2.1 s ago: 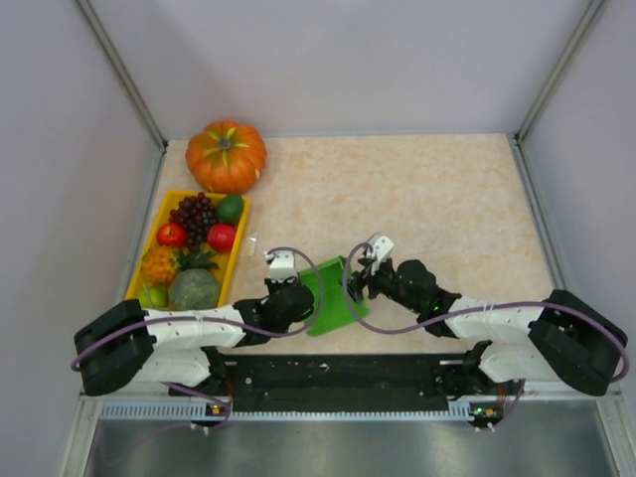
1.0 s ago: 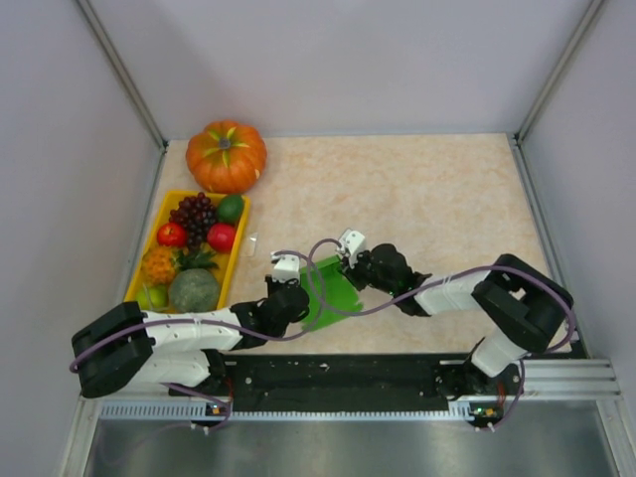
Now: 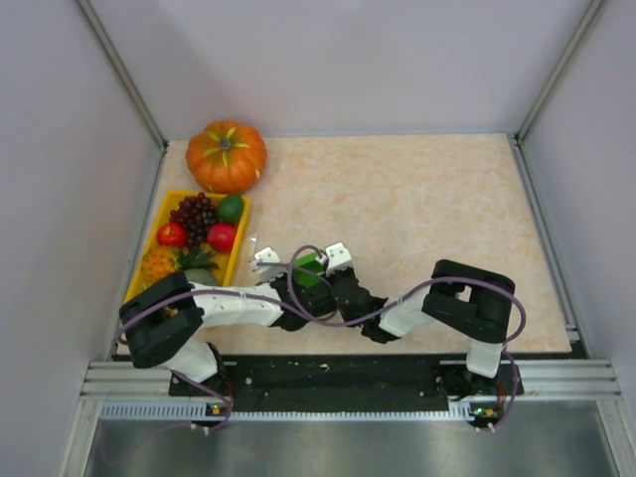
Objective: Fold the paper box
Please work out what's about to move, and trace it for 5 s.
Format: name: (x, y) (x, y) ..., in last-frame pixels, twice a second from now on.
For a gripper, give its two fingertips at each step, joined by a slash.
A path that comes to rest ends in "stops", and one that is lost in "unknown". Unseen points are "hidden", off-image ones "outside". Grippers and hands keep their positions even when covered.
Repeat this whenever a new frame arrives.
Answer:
robot's left gripper: (276, 278)/(276, 278) (283, 276)/(283, 276) (288, 271)/(288, 271) (287, 272)/(287, 272) (289, 267)/(289, 267) stops
robot's right gripper: (327, 259)/(327, 259) (335, 264)/(335, 264) (340, 253)/(340, 253) (352, 280)/(366, 275) (342, 273)/(354, 262) (332, 264)/(338, 257) (333, 278)/(342, 265) (338, 268)/(342, 264) (341, 248)/(344, 247) (344, 247)/(347, 247) (338, 273)/(356, 264)

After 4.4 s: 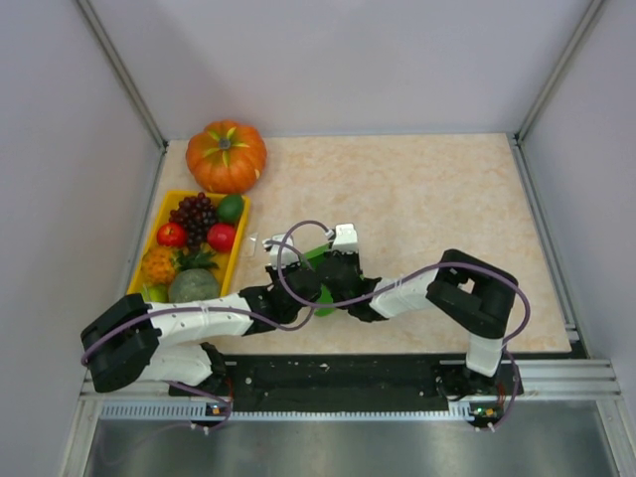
green paper box: (318, 279) (321, 278) (324, 276) (326, 279) (324, 280) (316, 287) (314, 295) (325, 295) (325, 297) (325, 303) (326, 306)
robot's left gripper: (297, 268)/(297, 268) (294, 269)/(294, 269) (293, 261)/(293, 261) (294, 261)/(294, 261) (292, 262)/(292, 262) (291, 262)/(291, 262) (293, 265)/(293, 265) (307, 268)/(307, 268) (310, 267)/(310, 267) (312, 274)/(312, 274) (315, 277)/(315, 277)
robot's right gripper: (343, 247)/(346, 246) (338, 269)/(355, 261) (352, 282)/(370, 271) (346, 256)/(352, 251) (342, 258)/(345, 255) (338, 272)/(344, 265) (336, 287)/(343, 273) (330, 289)/(337, 270) (340, 302)/(350, 275) (352, 303)/(360, 281) (349, 307)/(354, 292)

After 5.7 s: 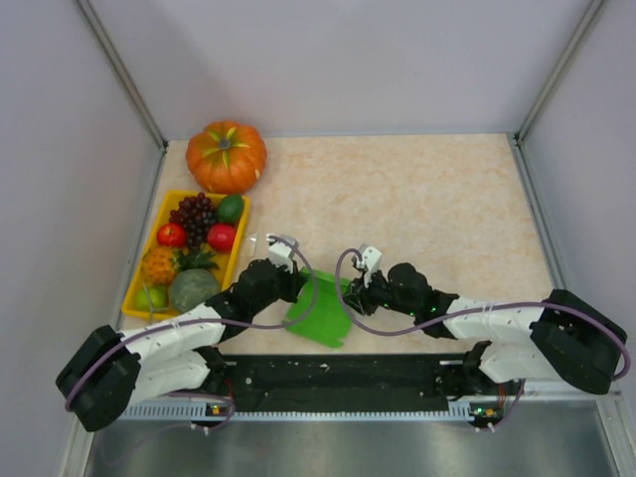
green paper box: (321, 306) (318, 301) (314, 297) (312, 293) (311, 291) (311, 292) (312, 287) (313, 283) (313, 284) (319, 286) (321, 285)
robot's left gripper: (306, 278)/(306, 278) (294, 271)/(294, 271) (291, 270)/(291, 270) (288, 270)/(288, 270) stops
robot's right gripper: (341, 295)/(345, 289) (333, 278)/(338, 273) (331, 277)/(336, 272) (338, 272)/(352, 263) (340, 279)/(350, 270) (333, 276)/(341, 266) (330, 261)/(331, 260) (326, 253)/(327, 253) (326, 253)/(328, 252) (331, 261)/(334, 260) (336, 271)/(362, 259)

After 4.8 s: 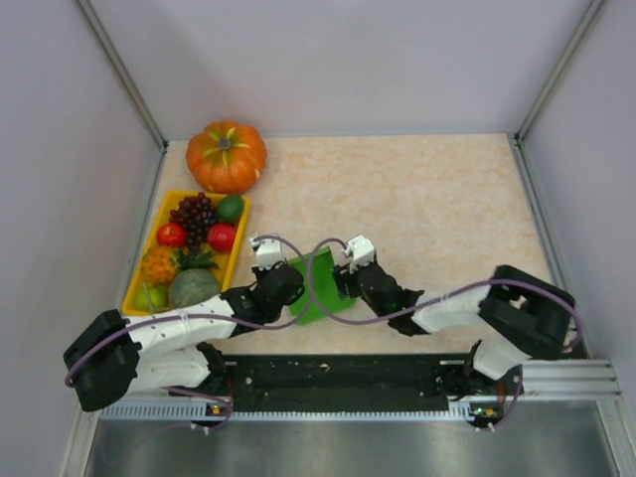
green paper box: (320, 285) (322, 283) (324, 281) (329, 278) (345, 277) (361, 275) (364, 273) (358, 270) (349, 264) (339, 254) (332, 247)
robot's left gripper: (284, 274)/(284, 274) (285, 275)/(285, 275) (290, 280)/(290, 280) (285, 288)/(311, 278) (286, 278)/(313, 280) (319, 259)/(337, 258) (338, 264)/(346, 264) (339, 266)/(343, 266) (318, 263)/(322, 263) (307, 252)/(310, 252) (309, 249)/(309, 248)
robot's right gripper: (333, 272)/(353, 262) (351, 292)/(376, 297) (337, 305)/(349, 312) (340, 291)/(341, 291) (387, 277)/(387, 277) (395, 278)/(396, 278) (386, 274)/(386, 274) (380, 275)/(383, 272) (387, 261)/(417, 260) (360, 280)/(374, 280) (352, 270)/(357, 264)

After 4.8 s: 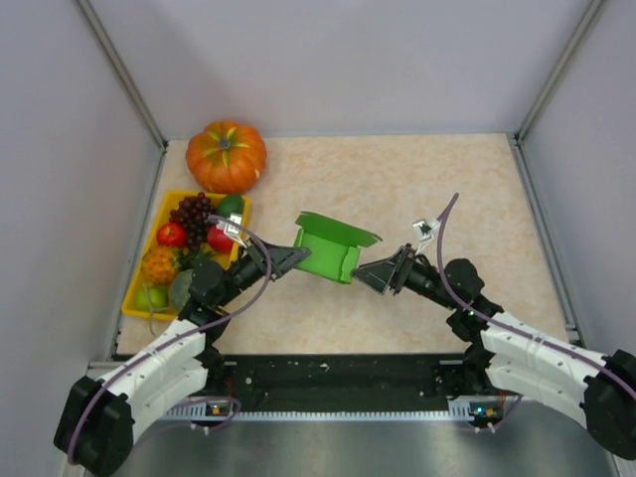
green paper box: (332, 246) (332, 247) (334, 256) (332, 258) (332, 262) (332, 258) (333, 254) (326, 250) (318, 243) (325, 263) (337, 293)
robot's left gripper: (307, 250)/(308, 249) (311, 248)/(309, 248) (314, 253)/(311, 252) (315, 253)/(312, 254) (312, 256)/(312, 257) (311, 256)/(312, 257) (310, 252)/(311, 253) (306, 251)/(308, 253) (298, 246)/(302, 246) (299, 264)/(306, 263) (297, 288)/(307, 287)
robot's right gripper: (351, 271)/(359, 267) (352, 271)/(354, 262) (353, 274)/(349, 264) (350, 267)/(349, 264) (349, 267)/(349, 265) (350, 267)/(354, 265) (358, 276)/(364, 274) (349, 264)/(352, 264) (340, 255)/(341, 255) (346, 272)/(347, 272) (364, 298)/(365, 298)

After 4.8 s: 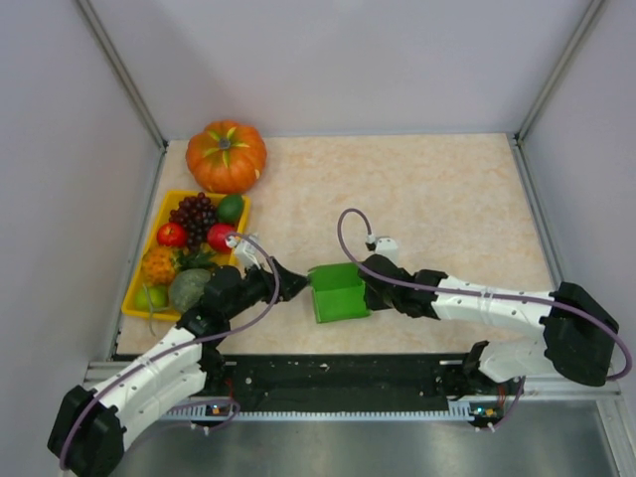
robot's left gripper: (295, 280)/(309, 279) (298, 299)/(313, 298) (302, 295)/(312, 294) (304, 298)/(316, 298) (298, 294)/(317, 293) (291, 289)/(315, 290) (277, 274)/(301, 275) (258, 235)/(278, 228) (258, 239)/(275, 240) (246, 245)/(256, 246) (244, 247)/(247, 248)
robot's right gripper: (366, 297)/(366, 297) (362, 297)/(362, 297) (362, 297)/(362, 297) (359, 295)/(359, 295) (360, 300)/(364, 299) (349, 291)/(371, 286) (358, 280)/(378, 270) (346, 269)/(356, 261) (355, 265)/(361, 260) (360, 268)/(366, 263) (363, 272)/(369, 268)

